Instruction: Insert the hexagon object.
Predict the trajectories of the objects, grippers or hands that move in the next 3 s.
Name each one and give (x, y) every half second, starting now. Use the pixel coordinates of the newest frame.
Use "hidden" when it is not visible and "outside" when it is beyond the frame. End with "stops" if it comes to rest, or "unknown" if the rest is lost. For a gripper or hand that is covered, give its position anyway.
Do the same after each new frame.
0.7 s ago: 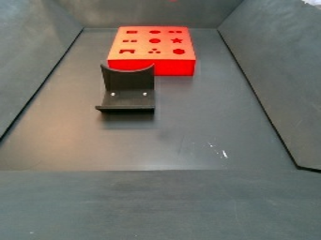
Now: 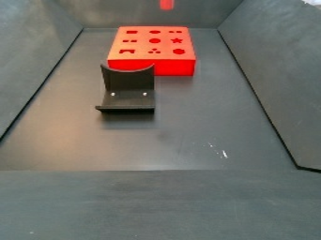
red hexagonal peg: (167, 4) (170, 9) (171, 13) (173, 17) (176, 19) (178, 22) (180, 26)

